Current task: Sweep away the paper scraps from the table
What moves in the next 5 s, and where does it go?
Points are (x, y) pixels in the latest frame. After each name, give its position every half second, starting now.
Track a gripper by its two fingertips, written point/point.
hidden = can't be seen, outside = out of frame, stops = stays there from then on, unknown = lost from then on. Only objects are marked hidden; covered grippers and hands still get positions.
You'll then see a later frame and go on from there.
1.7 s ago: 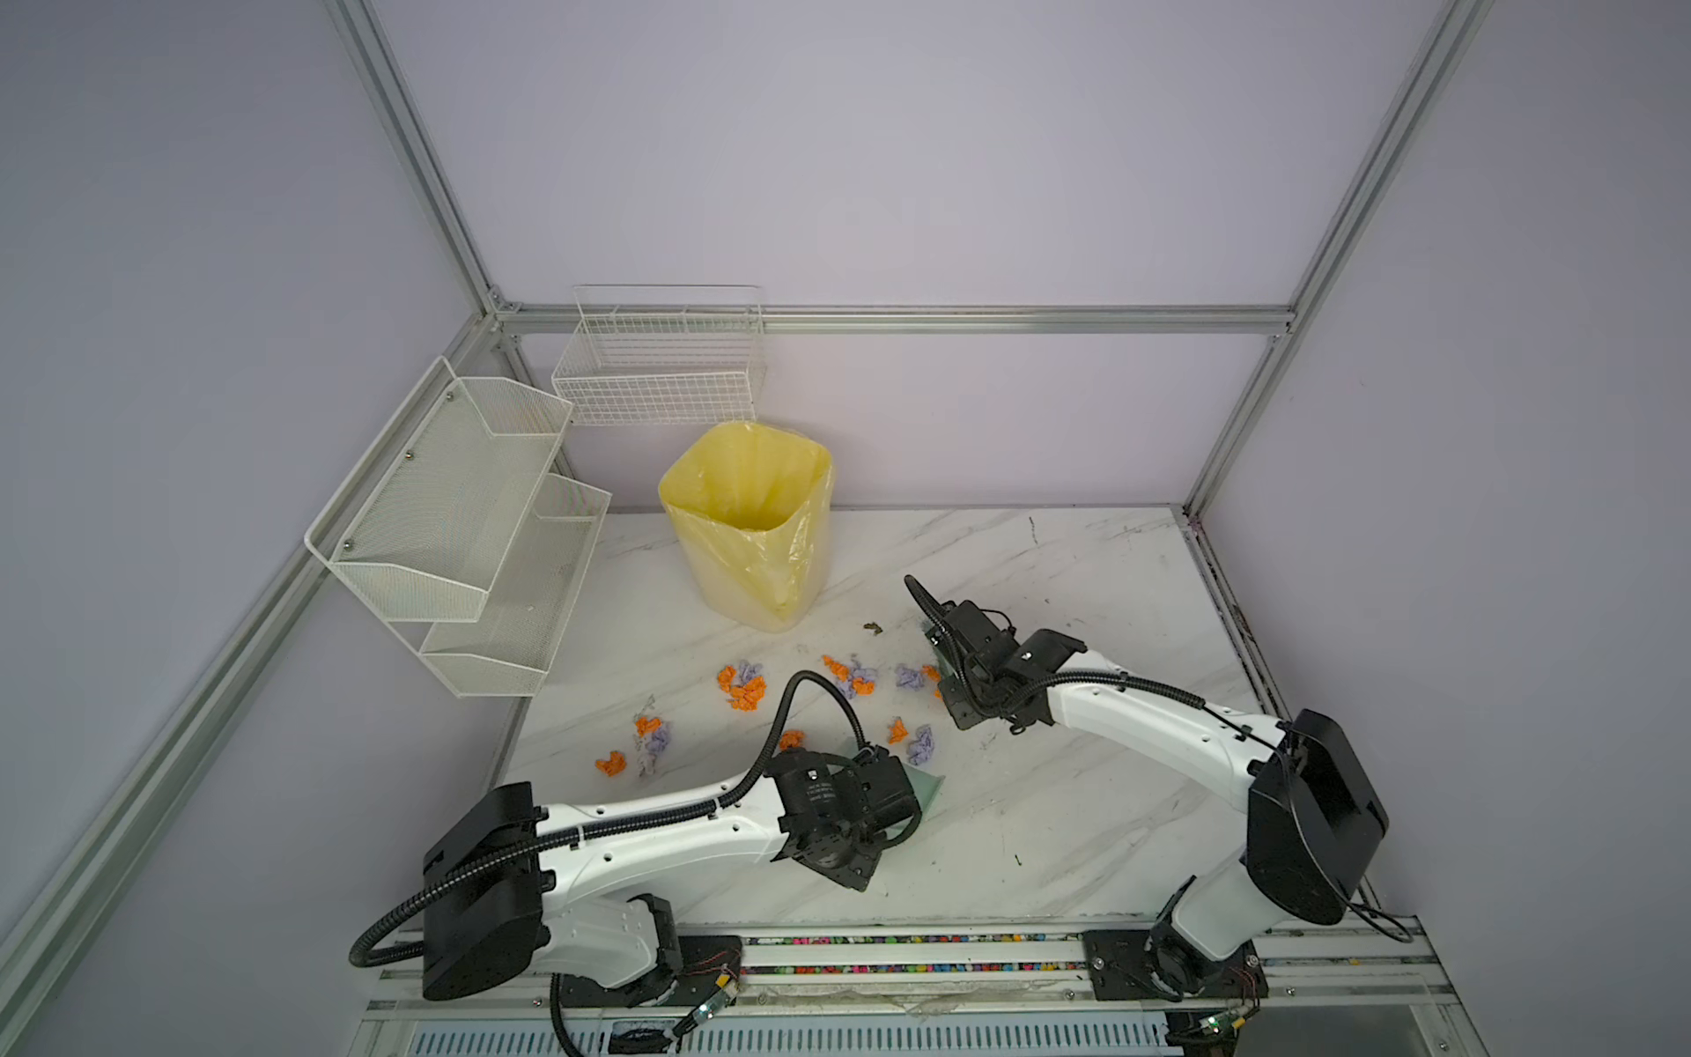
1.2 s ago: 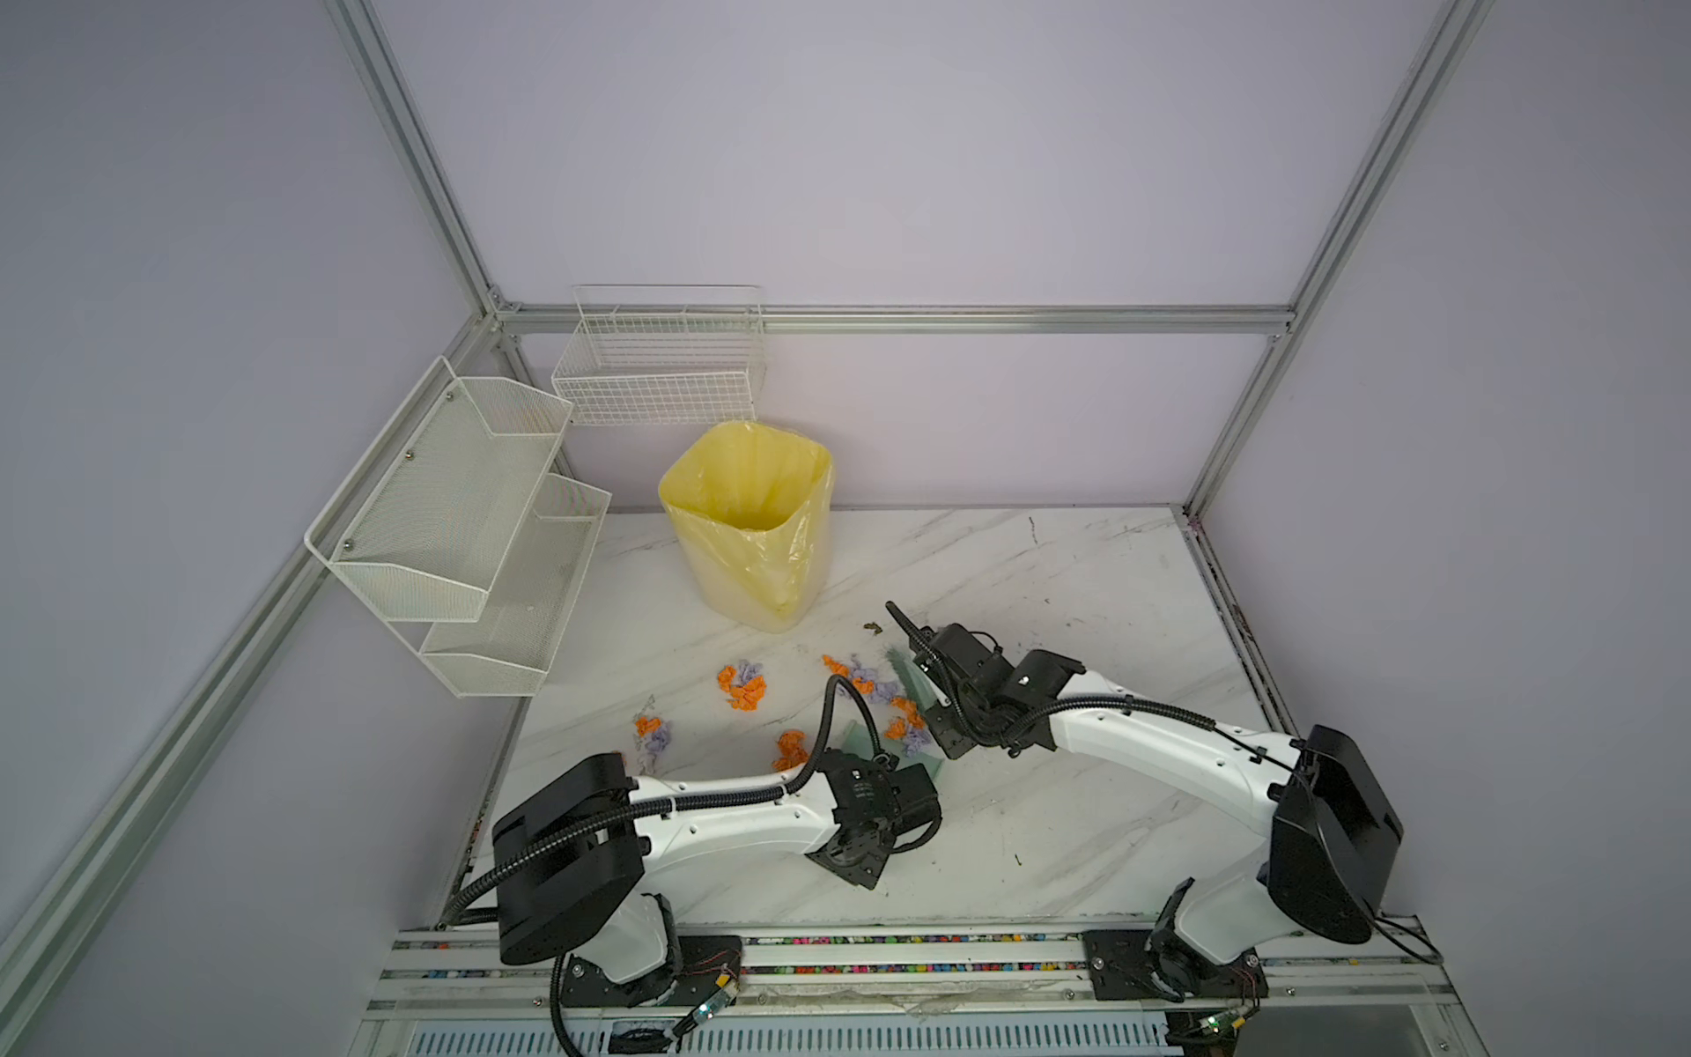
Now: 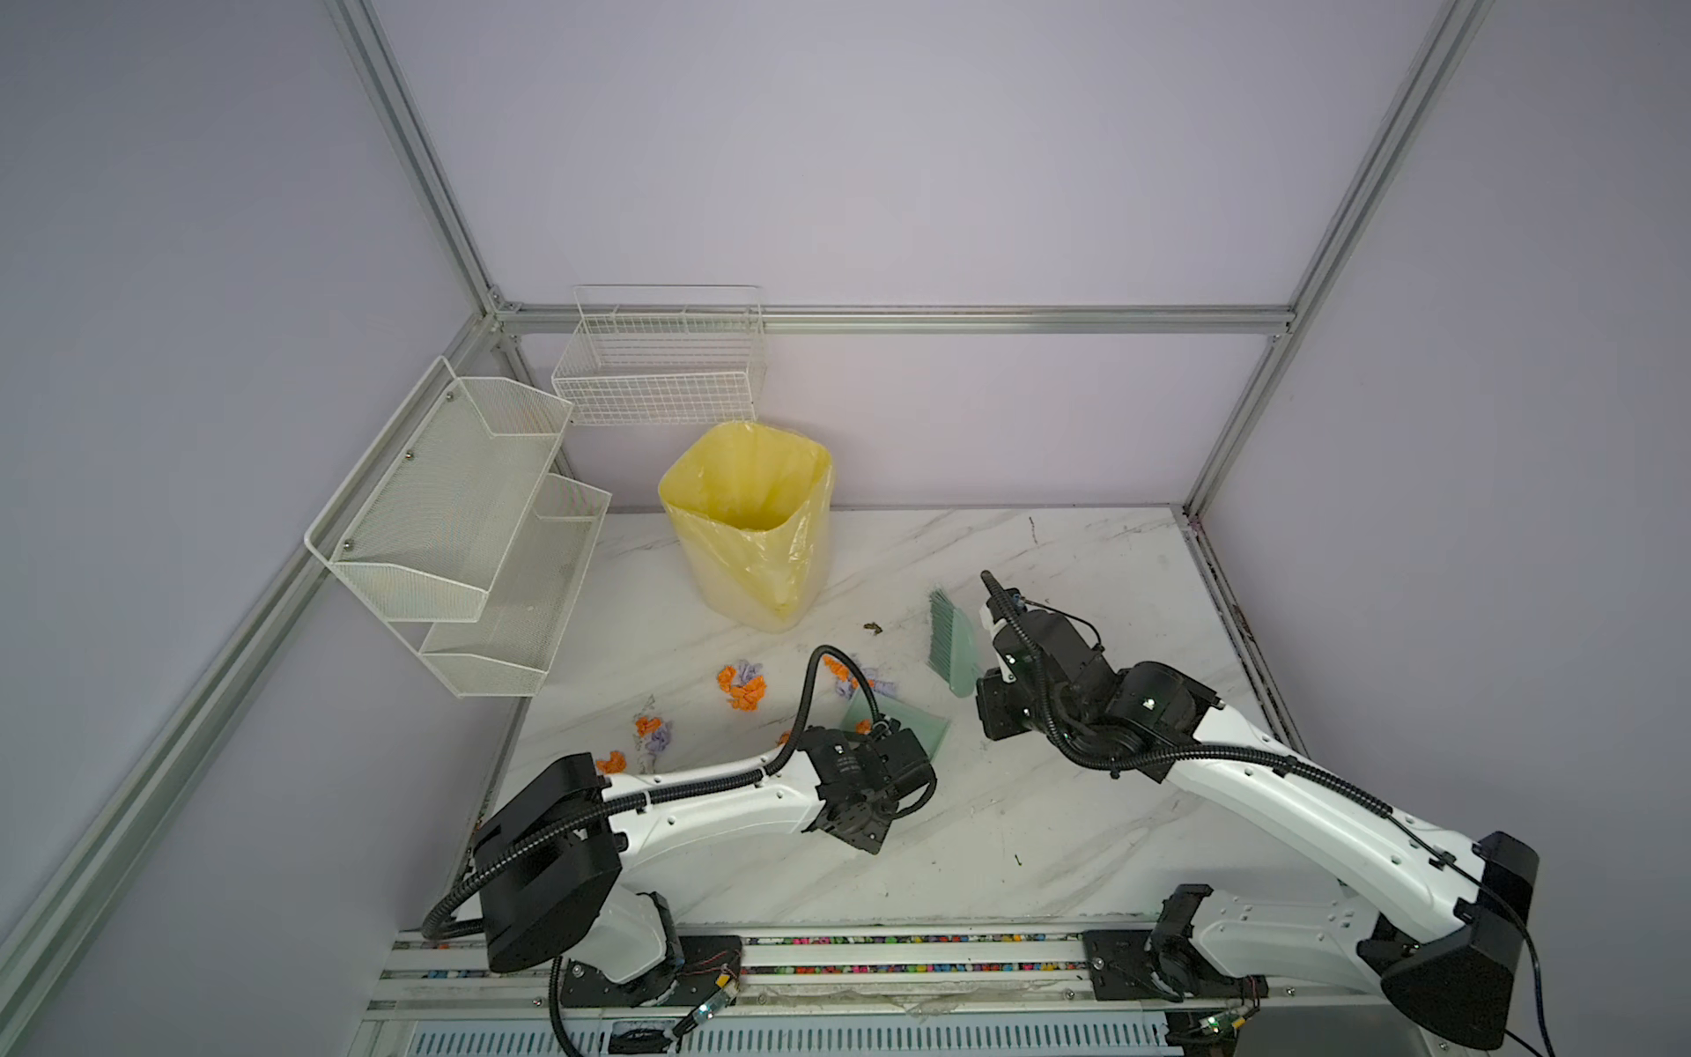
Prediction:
green dustpan: (893, 737) (914, 703) (923, 657) (908, 590) (893, 530) (870, 489) (824, 444) (785, 446) (765, 444) (764, 436) (746, 470)
green hand brush: (959, 647) (986, 613) (1008, 590) (1015, 588) (1010, 589) (1004, 589) (996, 589) (994, 589) (993, 589) (978, 589) (961, 594)
orange and purple paper scrap: (880, 729) (911, 706) (931, 671) (925, 608) (908, 545) (878, 506) (827, 462) (777, 477) (752, 478) hidden hidden
orange and purple paper scrap: (869, 727) (889, 700) (901, 684) hidden (896, 545) (867, 509) (816, 468) (769, 478) hidden hidden hidden
robot's left gripper: (846, 812)/(861, 820) (873, 790)/(889, 798) (895, 738)/(913, 744) (889, 672)/(906, 676) (876, 601)/(893, 603) (863, 562)/(880, 562) (829, 521)/(843, 517) (796, 517)/(804, 508) (776, 507)/(776, 495) (776, 506)/(777, 494) (763, 546)/(768, 535)
robot's right gripper: (982, 687)/(988, 685) (1005, 642)/(1011, 641) (1023, 631)/(1029, 631) (1029, 636)/(1036, 636) (1025, 635)/(1032, 635) (1017, 636)/(1024, 636) (1012, 634)/(1018, 634) (1011, 634)/(1018, 634) (1010, 633)/(1017, 634) (998, 633)/(1004, 633) (977, 631)/(982, 631)

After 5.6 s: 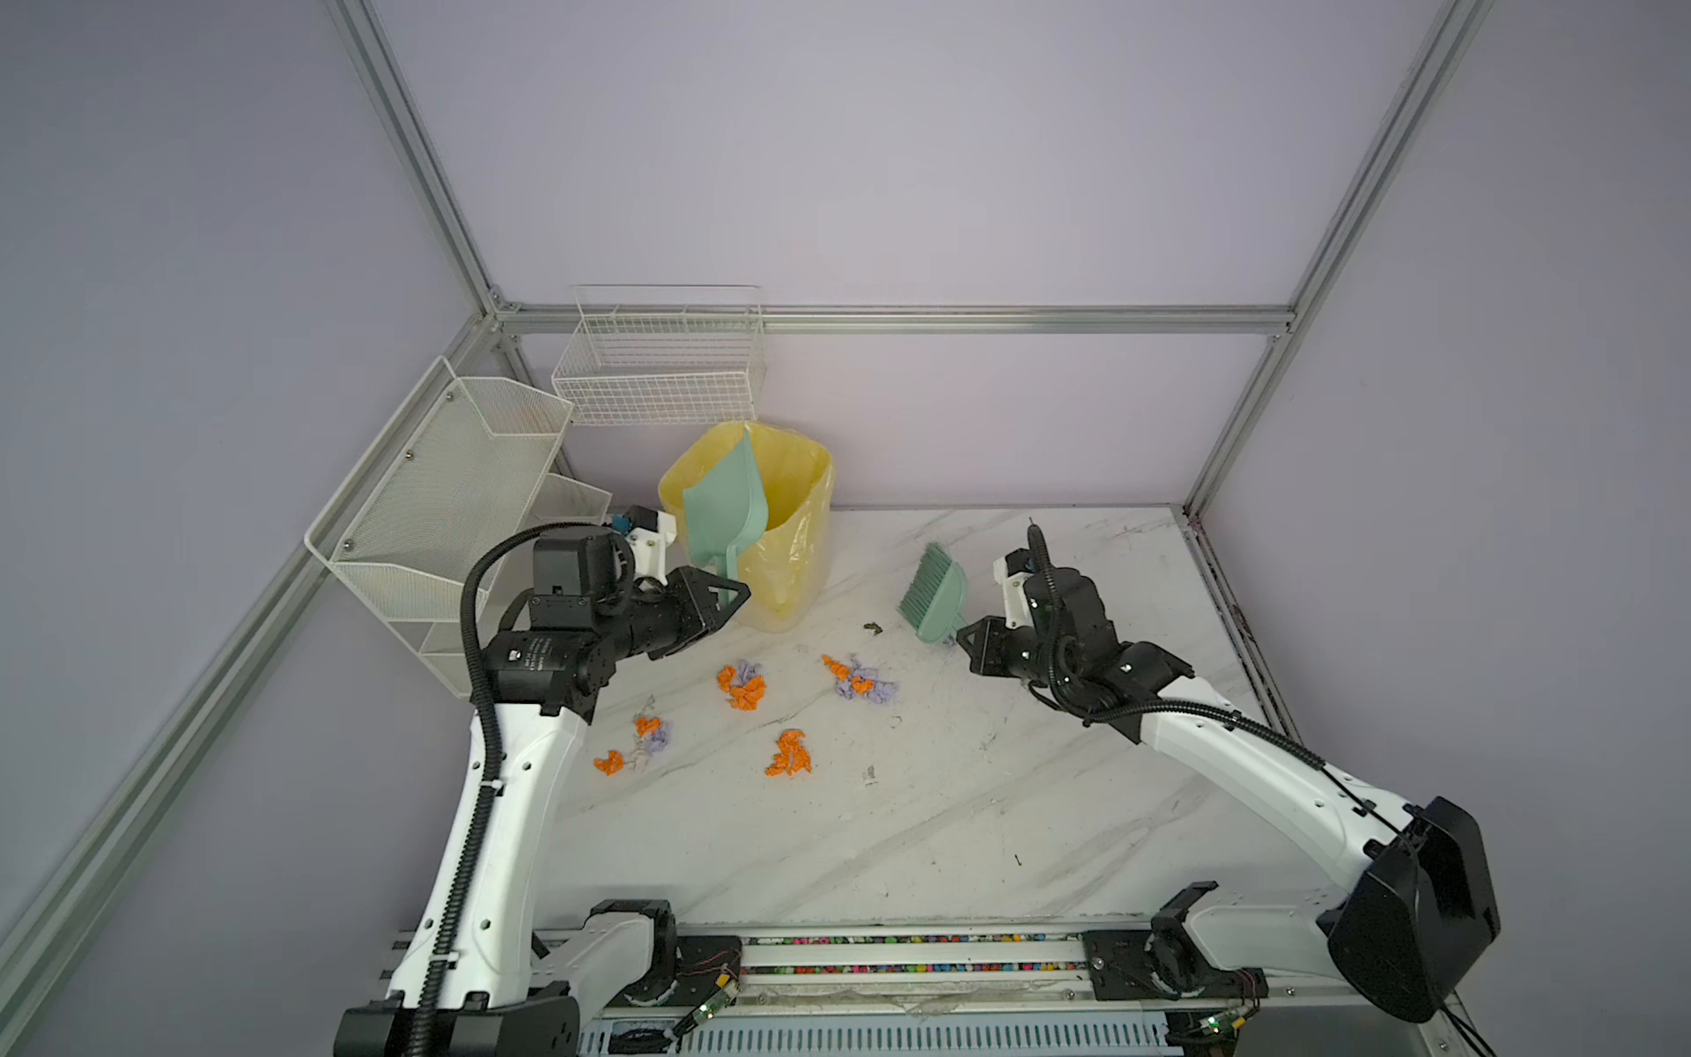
green dustpan: (724, 513) (735, 570) (780, 652) (817, 692) (843, 712) (850, 727) (849, 729) (844, 723) (839, 717) (835, 711) (839, 700)
green hand brush: (941, 600) (919, 606) (923, 591) (956, 580) (964, 585) (941, 597) (910, 606) (884, 618) (886, 640) (898, 666) (913, 646)
robot's left gripper: (735, 599)/(746, 591) (733, 661)/(749, 657) (762, 737)/(779, 736) (785, 769)/(802, 770) (813, 793)/(829, 796) (819, 803)/(835, 806) (815, 802)/(831, 806) (812, 795)/(827, 800) (801, 778)/(816, 782) stops
robot's right gripper: (959, 636)/(965, 636) (936, 638)/(941, 638) (940, 625)/(946, 625) (973, 613)/(979, 612) (988, 618)/(994, 616) (986, 614)/(991, 611) (942, 626)/(947, 623) (908, 646)/(912, 642) (885, 674)/(890, 670) (887, 731)/(891, 727) (928, 682)/(933, 680)

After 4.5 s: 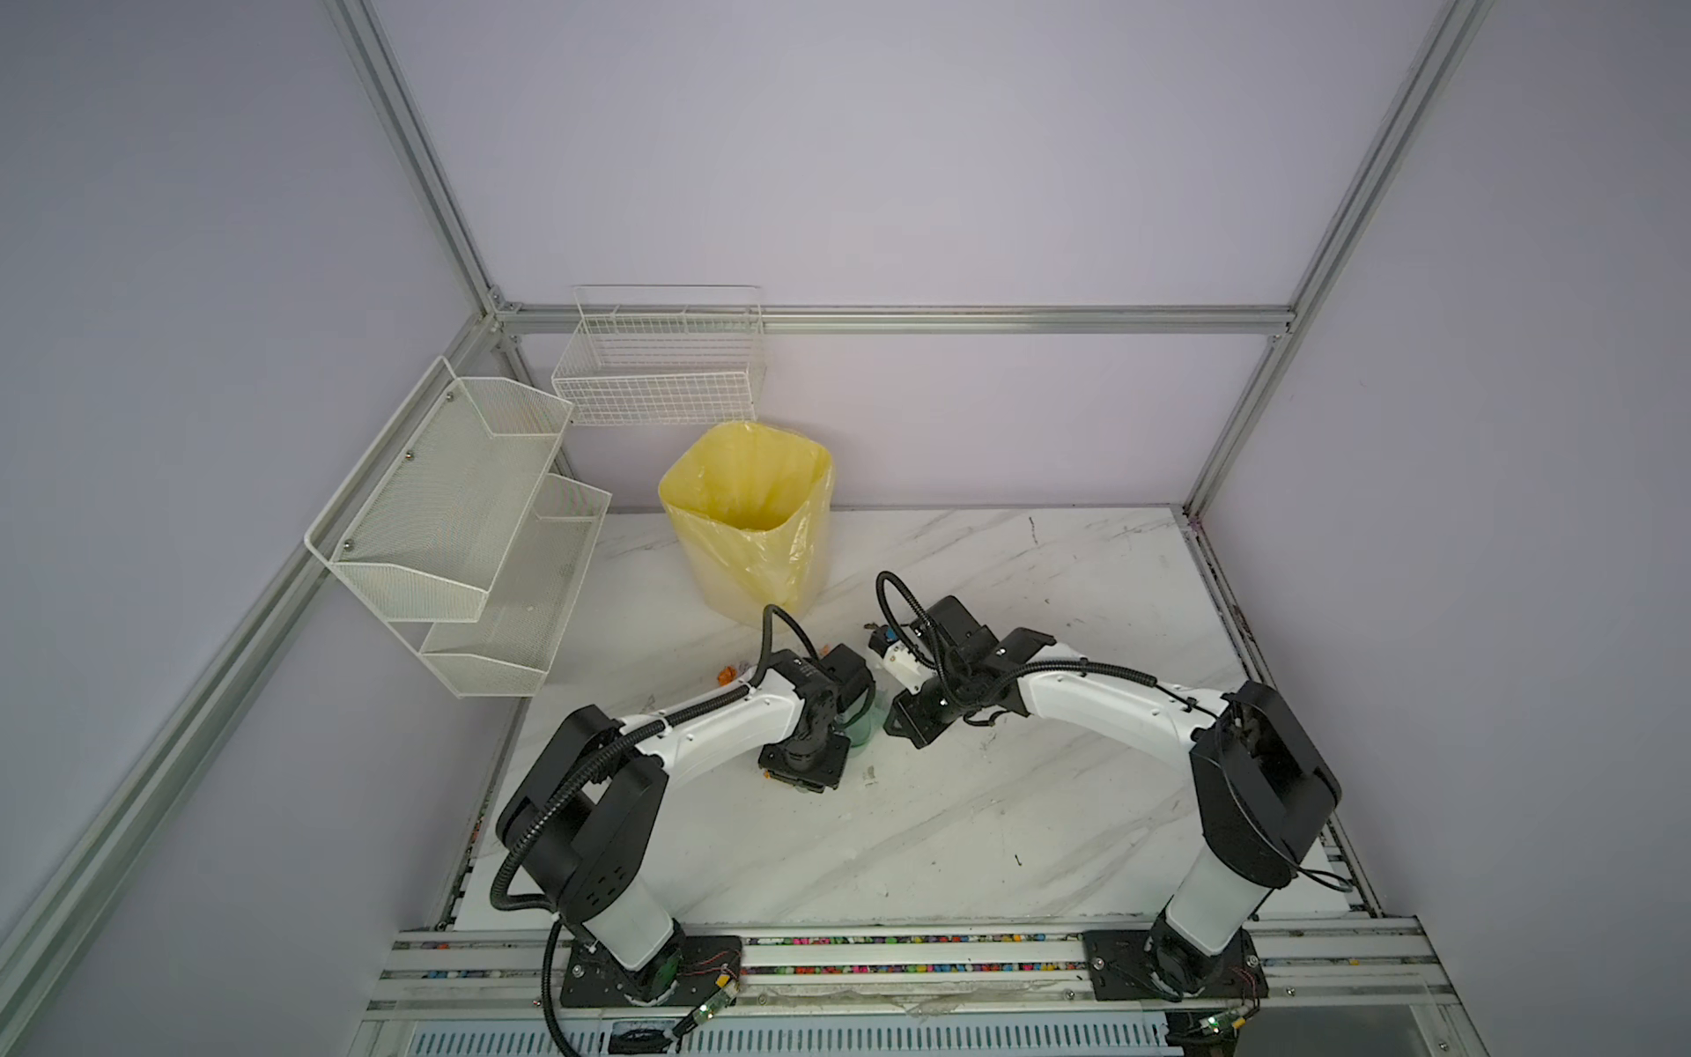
green dustpan: (835, 711) (839, 700) (843, 690) (850, 669) (859, 649) (872, 629) (886, 606) (896, 569) (887, 541) (862, 508) (824, 475)
green hand brush: (898, 666) (913, 646) (927, 626) (943, 634) (953, 636) (956, 633) (960, 632) stops
purple paper scrap: hidden hidden hidden hidden (859, 655) (864, 644) (877, 620) (888, 584) (878, 555) (853, 524) (816, 490)
small purple paper scrap: hidden hidden hidden hidden hidden hidden hidden (896, 587) (887, 558) (865, 525) (830, 489)
robot's left gripper: (800, 780)/(815, 784) (802, 773)/(818, 777) (805, 755)/(821, 759) (806, 741)/(822, 745) (828, 715)/(844, 718) (833, 703)/(849, 707) (851, 673)/(867, 677) (862, 644)/(879, 647) (855, 616)/(872, 619) (842, 584)/(859, 584) (816, 555)/(831, 552)
robot's right gripper: (887, 731)/(891, 727) (928, 682)/(933, 680) (948, 663)/(953, 662) (965, 674)/(970, 673) (972, 672)/(978, 672) (974, 670)/(980, 670) (978, 666)/(984, 665) stops

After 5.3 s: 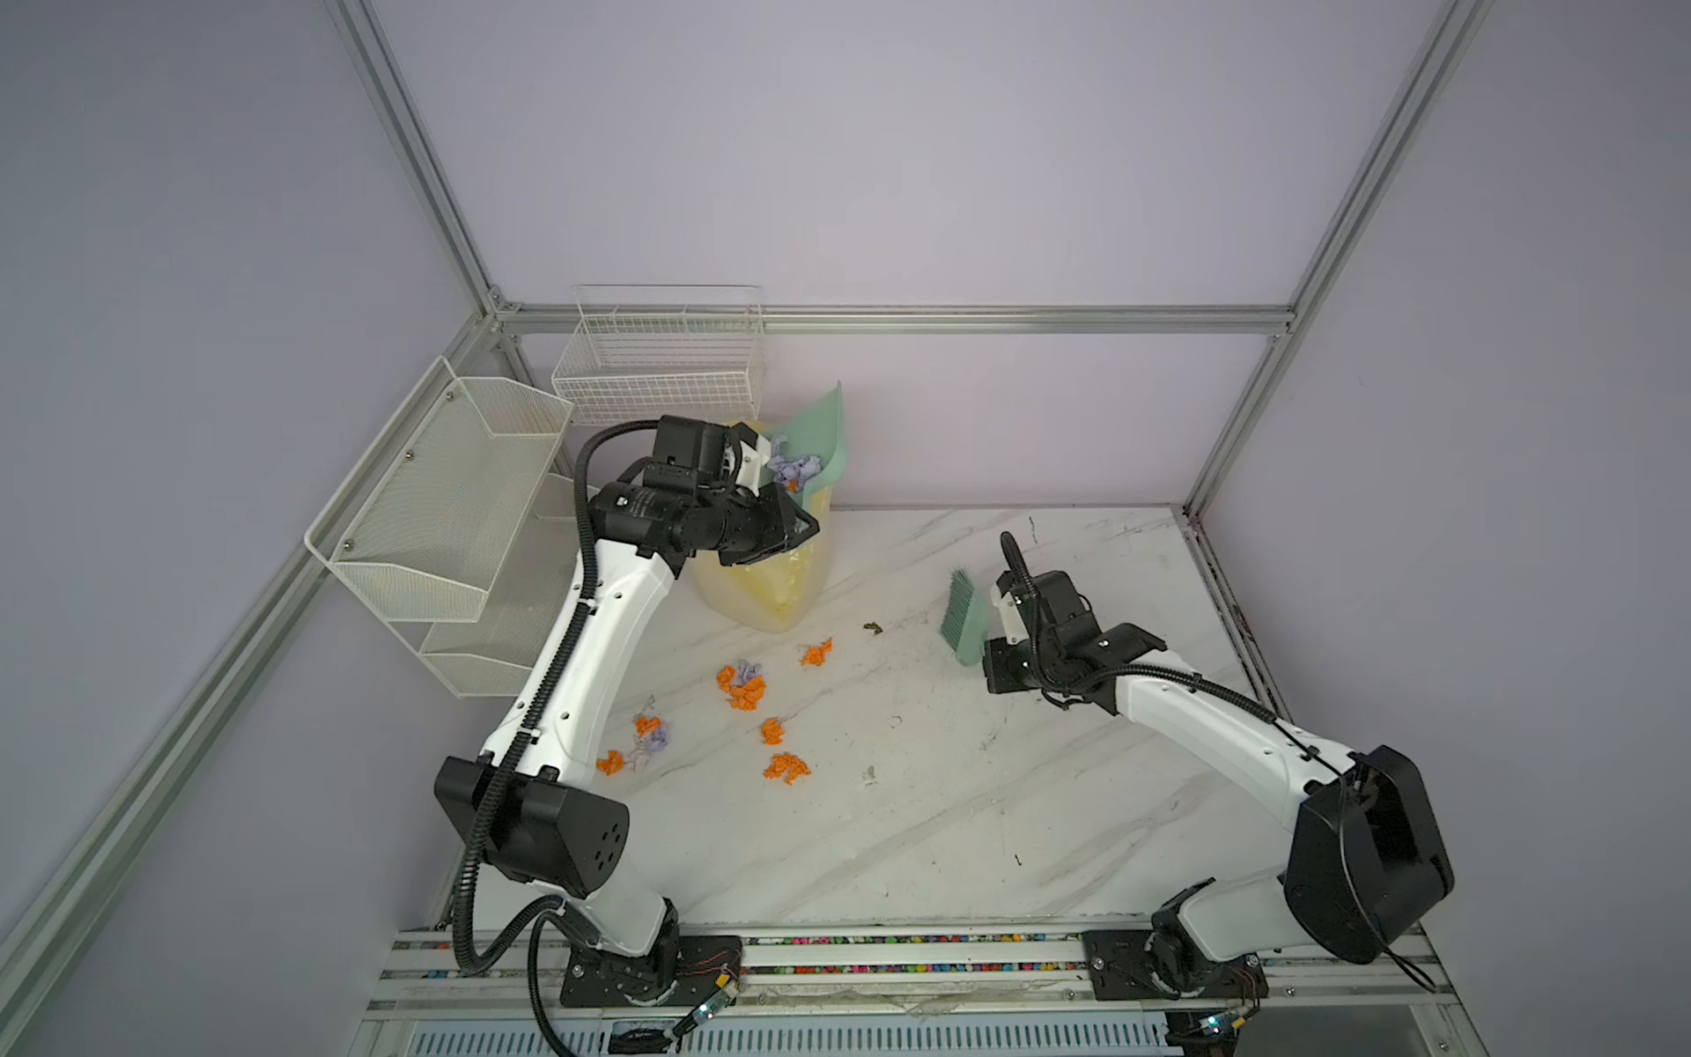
green dustpan: (803, 457) (782, 460) (764, 447) (753, 407) (751, 403) (755, 437) (763, 483) (776, 519) (782, 556) (759, 626) (741, 656)
green hand brush: (967, 624) (970, 626) (972, 621) (970, 616) (965, 616) (962, 618) (956, 619) (935, 609) (913, 617) (881, 623) (850, 629)
purple paper scrap: (795, 470) (764, 481) (743, 486) hidden hidden hidden hidden hidden hidden hidden hidden
small purple paper scrap: (808, 468) (771, 478) hidden hidden hidden hidden hidden hidden hidden hidden hidden
robot's left gripper: (803, 532)/(817, 526) (786, 533)/(795, 523) (777, 511)/(778, 499) (771, 482)/(768, 471) (772, 483)/(766, 473) (772, 502)/(771, 491) (766, 556)/(770, 547) (774, 601)/(786, 595) (773, 656)/(788, 654) (738, 729)/(755, 727) (727, 739)/(744, 736)
robot's right gripper: (986, 664)/(992, 663) (987, 666)/(993, 666) (991, 661)/(996, 661) (986, 658)/(992, 657) (984, 657)/(990, 657) (981, 660)/(987, 659) (975, 661)/(980, 661) (955, 649)/(961, 649) (938, 657)/(942, 657) (894, 663)/(898, 664) (860, 661)/(865, 663)

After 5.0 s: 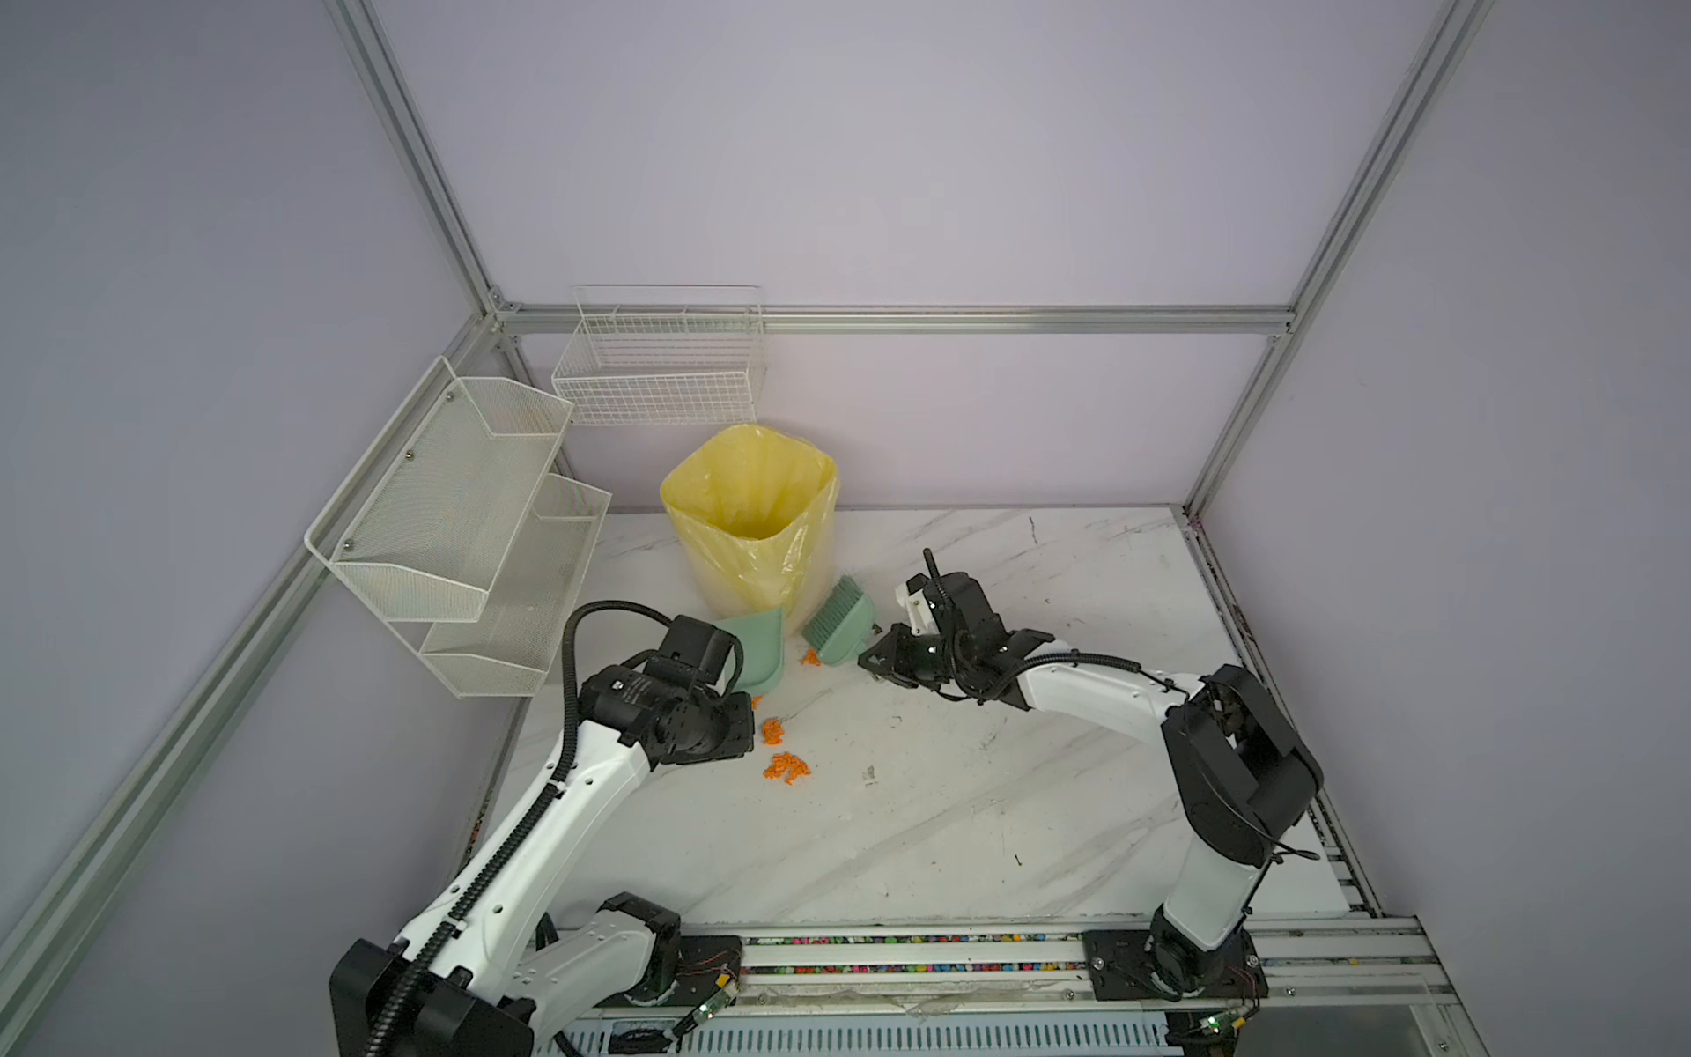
green dustpan: (740, 655) (737, 655) (732, 655) (734, 653) (732, 653) (738, 657) (753, 652) (750, 651) (758, 654) (795, 667) (831, 708)
green hand brush: (848, 629) (848, 639) (875, 663) (809, 712) (792, 753) (849, 731) (849, 720) (807, 726) (853, 706) (904, 661) (939, 609)
orange paper scrap: (814, 658) (811, 658) (835, 690) (851, 699) hidden hidden (880, 698) hidden (880, 700) hidden (896, 695)
large orange paper scrap: (785, 769) (785, 769) (785, 769) (785, 769) hidden hidden (875, 724) hidden (875, 745) stops
small orange paper scrap: (771, 732) (771, 732) (771, 732) hidden hidden (785, 719) (785, 719) hidden (829, 698) (880, 721) (880, 721)
robot's left gripper: (727, 738)/(744, 736) (725, 736)/(742, 733) (721, 735)/(738, 732) (723, 733)/(739, 730) (719, 731)/(736, 729) (726, 733)/(743, 730) (746, 729)/(762, 726) (737, 728)/(754, 725) (741, 732)/(757, 729) (775, 744)/(791, 743) (807, 784)/(824, 785)
robot's right gripper: (859, 662)/(864, 664) (858, 673)/(863, 675) (890, 701)/(894, 703) (829, 743)/(834, 743) (814, 793)/(819, 793) (862, 771)/(867, 772) (892, 754)/(897, 755) (822, 758)/(827, 759) (886, 738)/(891, 739) (923, 695)/(928, 696) (967, 634)/(974, 634)

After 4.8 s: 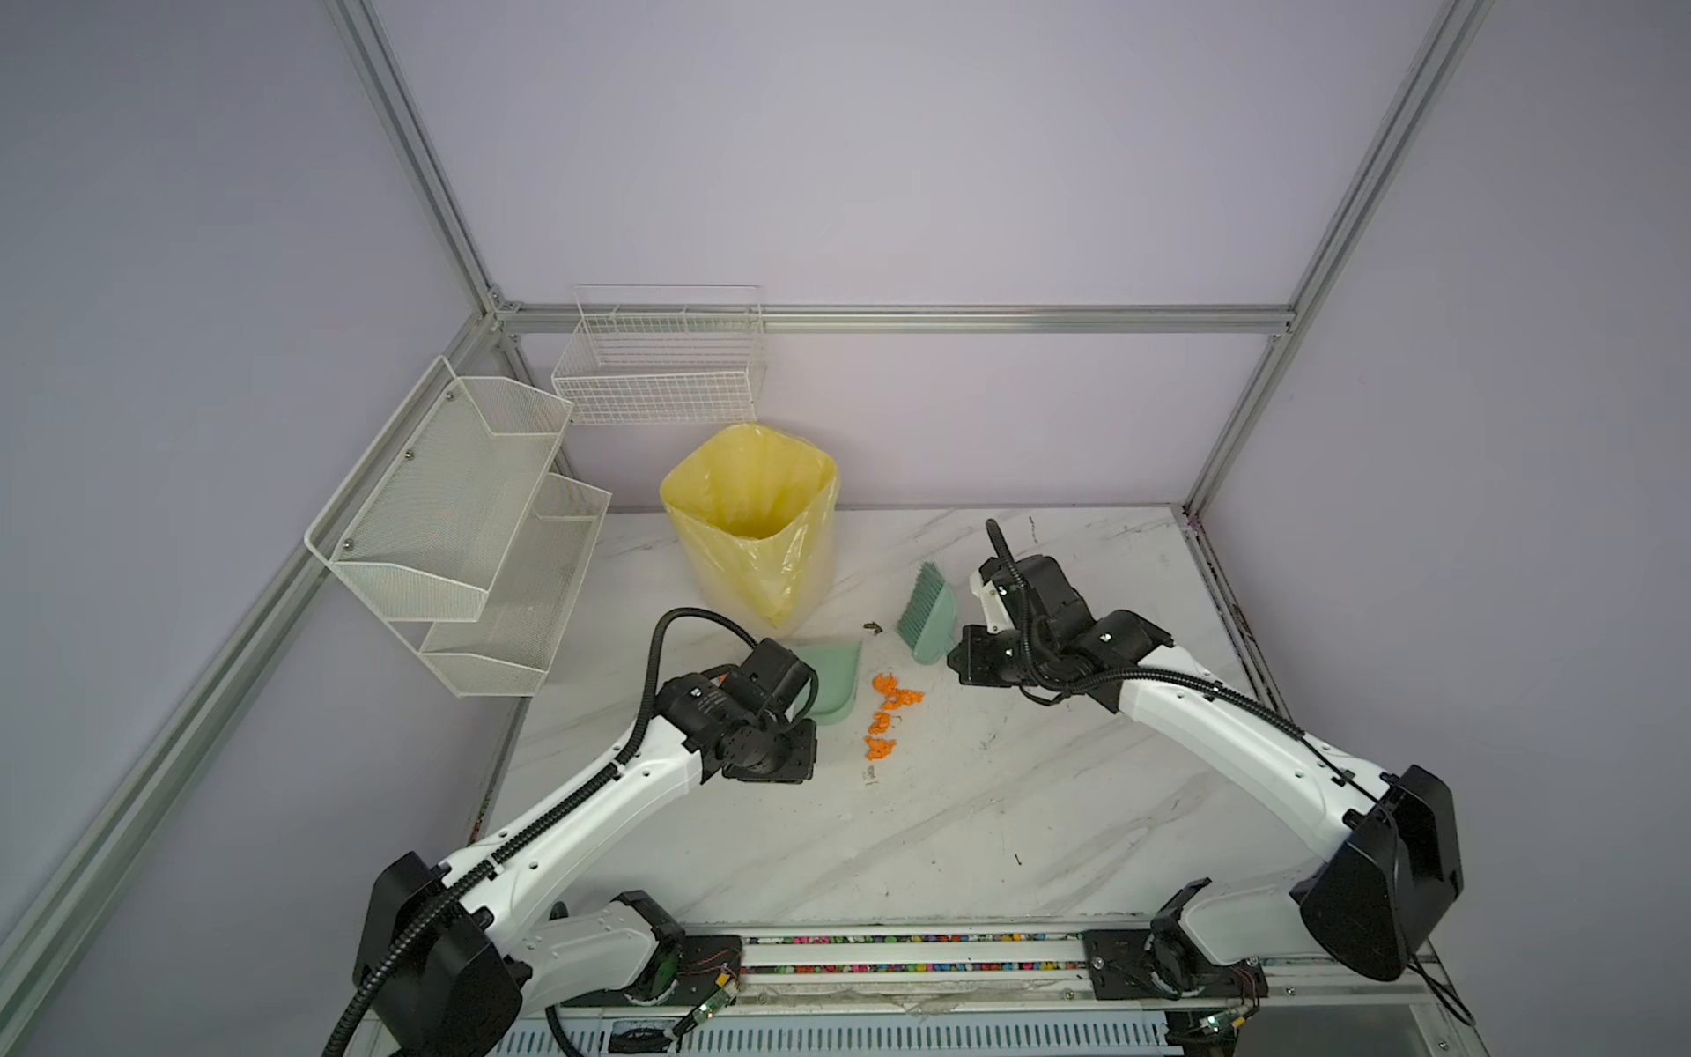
green dustpan: (816, 684) (848, 735) (871, 776) (873, 792) (864, 793) (850, 788) (844, 782) stops
green hand brush: (933, 618) (945, 598) (950, 583) (938, 582) (923, 597) (892, 637) (870, 683) (906, 680) (915, 683) (889, 696) (886, 673)
large orange paper scrap: (877, 743) hidden hidden (868, 743) (847, 740) (842, 731) hidden hidden hidden hidden hidden
robot's left gripper: (790, 763)/(807, 764) (822, 823)/(839, 825) (836, 862)/(853, 865) (830, 878)/(848, 882) (828, 884)/(845, 887) (812, 859)/(828, 861) stops
robot's right gripper: (950, 660)/(956, 661) (978, 622)/(985, 621) (968, 630)/(975, 628) (960, 625)/(966, 623) (951, 631)/(956, 628) (923, 674)/(929, 671) (898, 738)/(903, 733) (922, 723)/(927, 719) (954, 719)/(960, 716) (921, 749)/(926, 745) (929, 729)/(935, 725)

